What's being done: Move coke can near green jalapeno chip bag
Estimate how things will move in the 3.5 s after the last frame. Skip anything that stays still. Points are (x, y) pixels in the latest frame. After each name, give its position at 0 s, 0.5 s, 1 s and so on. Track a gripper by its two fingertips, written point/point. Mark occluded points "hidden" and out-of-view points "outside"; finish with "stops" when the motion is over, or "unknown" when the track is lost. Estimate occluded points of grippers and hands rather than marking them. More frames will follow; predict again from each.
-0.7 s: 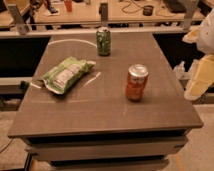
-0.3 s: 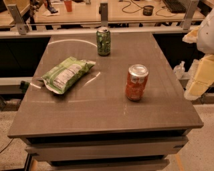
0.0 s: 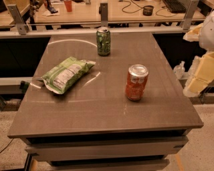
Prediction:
robot gripper: (184, 37)/(187, 94) (181, 34)/(180, 89) (171, 38)/(169, 91) (159, 48)/(157, 97) (154, 55)/(153, 101) (151, 58)/(152, 104) (154, 56)/(154, 101) (157, 53)/(157, 98)

